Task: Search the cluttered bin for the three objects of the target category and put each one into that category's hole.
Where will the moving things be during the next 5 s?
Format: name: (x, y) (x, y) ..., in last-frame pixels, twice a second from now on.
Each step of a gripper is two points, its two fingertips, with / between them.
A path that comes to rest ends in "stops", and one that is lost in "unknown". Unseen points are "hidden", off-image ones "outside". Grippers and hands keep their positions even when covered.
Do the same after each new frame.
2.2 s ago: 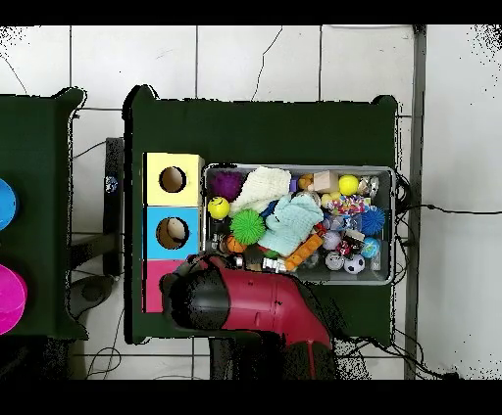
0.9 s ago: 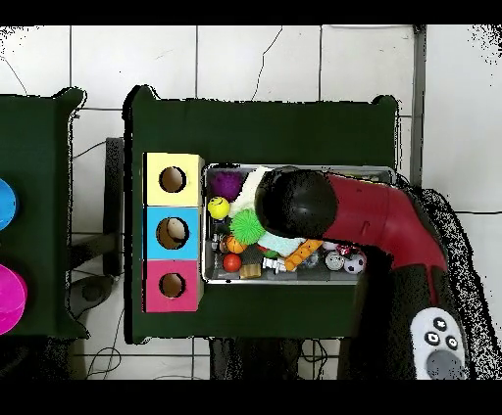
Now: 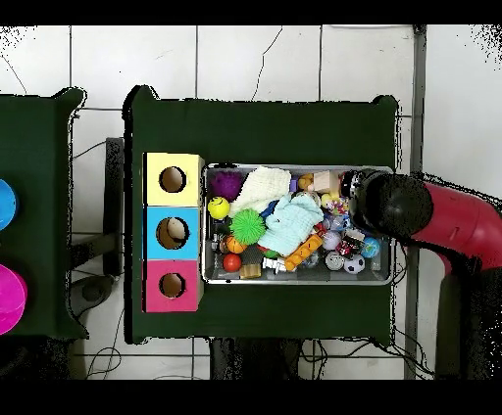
gripper: (355, 178)/(373, 180) (376, 181)/(394, 184) (363, 168)/(380, 170) (341, 158)/(359, 159) (321, 164)/(337, 163) (322, 177)/(337, 175) (333, 186)/(349, 184) (342, 200)/(357, 199) (343, 206)/(358, 206) (350, 205)/(350, 205) (349, 198)/(349, 198)

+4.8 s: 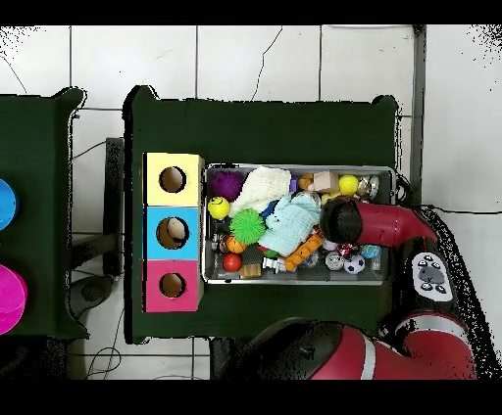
bag of multicoloured beads: hidden (345, 200) (341, 193) (325, 204) (300, 201) (272, 190) (237, 180) (194, 177) (173, 181) (180, 190) (179, 192)
gripper: (350, 201)/(350, 201) (344, 191)/(344, 191) (339, 187)/(339, 187) (322, 198)/(322, 198) (295, 199)/(295, 199) (272, 186)/(272, 186) (240, 175)/(240, 175) (189, 172)/(189, 172) (166, 181)/(166, 181) (179, 188)/(179, 188) (178, 188)/(178, 188)

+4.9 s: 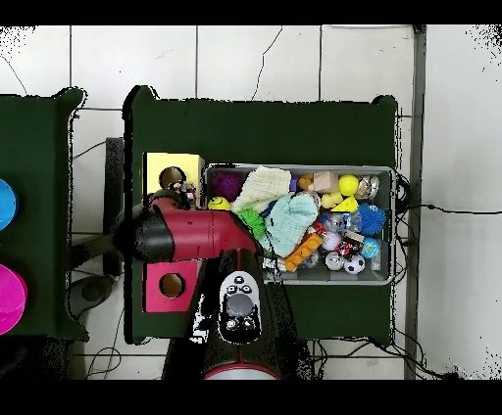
bag of multicoloured beads: (181, 191) (171, 193) (170, 179) (171, 177) (173, 176) (174, 180) (174, 181) (173, 181) hidden hidden hidden
gripper: (179, 188)/(179, 188) (165, 188)/(165, 188) (163, 176)/(163, 176) (166, 170)/(166, 170) (170, 168)/(170, 168) (177, 174)/(177, 174) (181, 181)/(181, 181) (182, 180)/(182, 180) stops

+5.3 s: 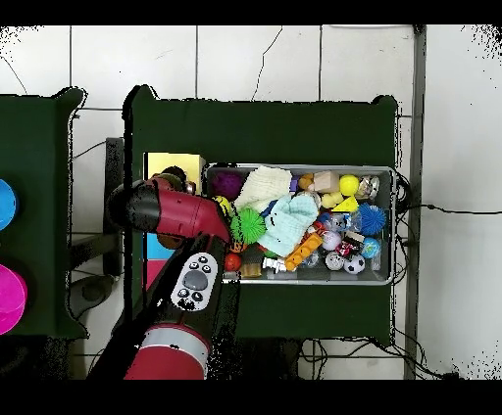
gripper: (183, 179)/(183, 179) (183, 180)/(183, 180) (182, 180)/(182, 180) (170, 178)/(184, 180) (168, 179)/(183, 181) (185, 176)/(185, 176) (196, 167)/(196, 167) (217, 166)/(217, 166) (246, 167)/(246, 167) (274, 162)/(274, 162) (285, 161)/(285, 161)

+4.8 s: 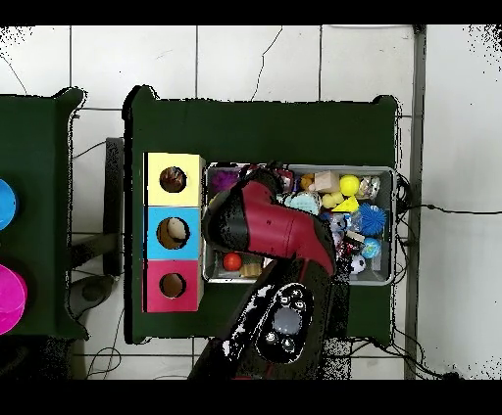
cream knitted cloth: (263, 189) (263, 189) (264, 190) (266, 189) (269, 188) (270, 187) (265, 188) (251, 190) (235, 193) (227, 196) (229, 211)
yellow smiley ball: (220, 207) (220, 207) (220, 207) (220, 207) (220, 207) (220, 205) (219, 206) (218, 210) (218, 217) hidden hidden
brown toy animal: (307, 182) (307, 182) (307, 182) (308, 182) (311, 182) hidden hidden hidden (268, 179) (276, 178) (276, 178)
gripper: (283, 161)/(283, 161) (283, 170)/(283, 170) (280, 188)/(293, 189) (288, 184)/(302, 185) (296, 177)/(310, 178) (300, 176)/(314, 180) (296, 175)/(308, 182) (268, 174)/(280, 179) (231, 176)/(245, 178) (213, 184)/(228, 183) (219, 201)/(234, 201)

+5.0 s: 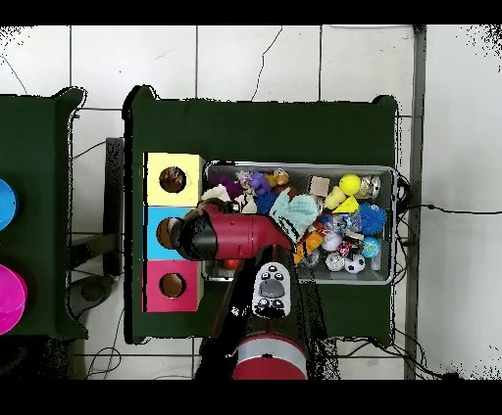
cream knitted cloth: (229, 211) (239, 223) hidden hidden hidden hidden hidden hidden hidden (246, 223) (246, 223)
gripper: (219, 201)/(234, 201) (243, 227)/(257, 229) (256, 237)/(269, 242) (266, 194)/(280, 200) (265, 180)/(280, 186) (261, 174)/(276, 180) (243, 179)/(257, 184) (224, 178)/(239, 182) (213, 168)/(229, 169) (221, 158)/(236, 160) (232, 154)/(247, 156)

